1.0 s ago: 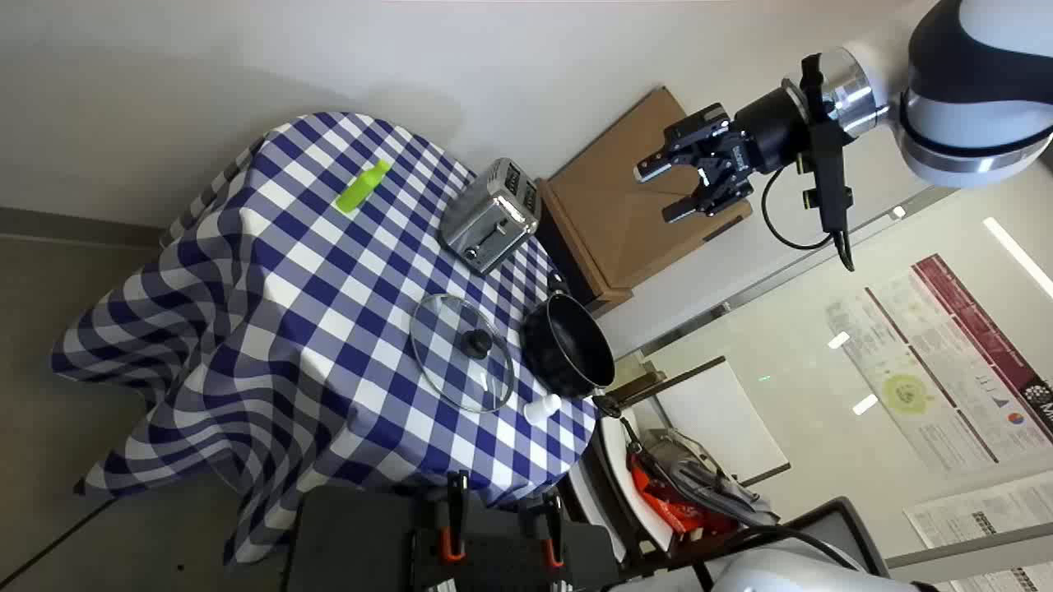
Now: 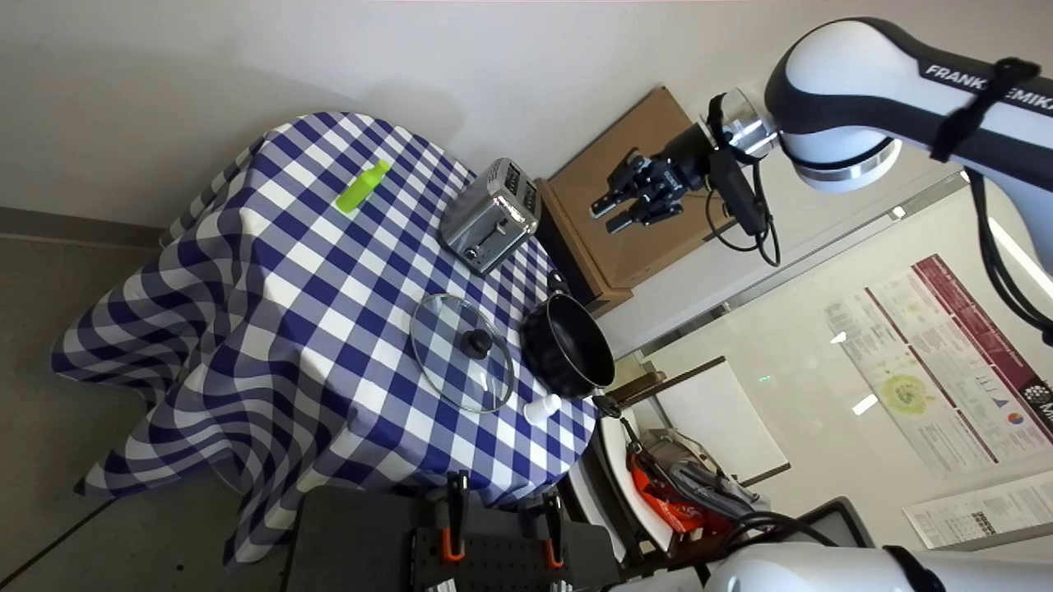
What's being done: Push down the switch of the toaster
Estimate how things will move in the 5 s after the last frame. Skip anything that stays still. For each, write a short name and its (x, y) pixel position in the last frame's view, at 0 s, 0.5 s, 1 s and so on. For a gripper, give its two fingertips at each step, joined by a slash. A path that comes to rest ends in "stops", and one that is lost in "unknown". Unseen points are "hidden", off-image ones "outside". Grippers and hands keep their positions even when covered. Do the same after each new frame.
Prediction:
toaster lever switch: (502, 227) (502, 227) (502, 227) (502, 227) (500, 229) (493, 236) (486, 242) (478, 250) stops
gripper: (608, 228)/(592, 214) (570, 215)/(569, 215) (536, 207)/(536, 207) (522, 209)/(521, 209) (512, 215)/(511, 215) (499, 223)/(499, 223) (488, 235)/(488, 235) (476, 242)/(475, 242) (475, 241)/(475, 241) (454, 214)/(454, 213) (482, 228)/(482, 228)

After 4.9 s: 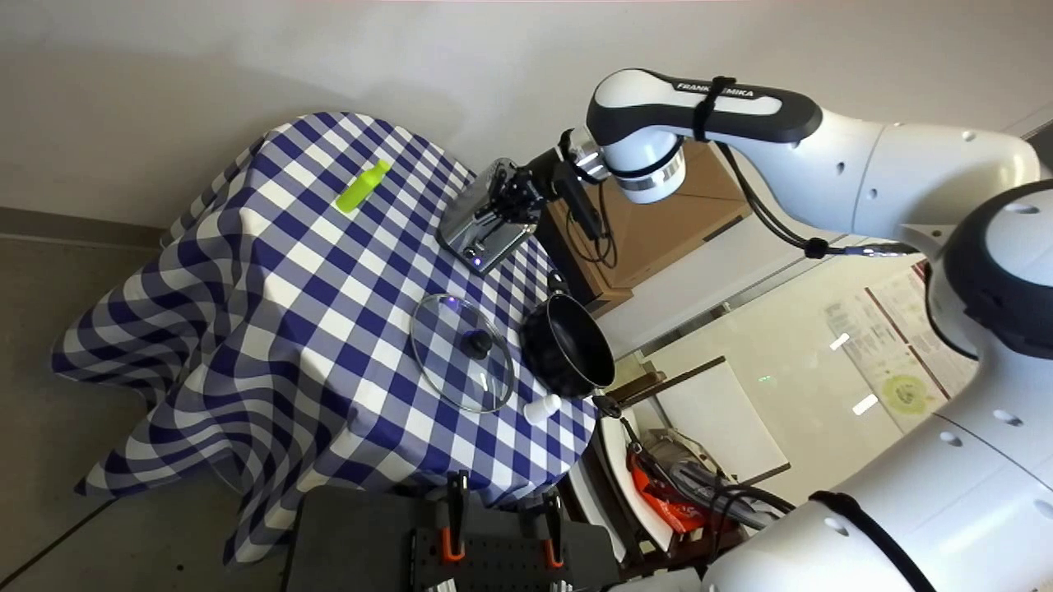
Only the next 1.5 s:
gripper: (475, 221)/(475, 221) (540, 280)/(539, 279) (598, 309)/(582, 295) (653, 321)/(620, 292)

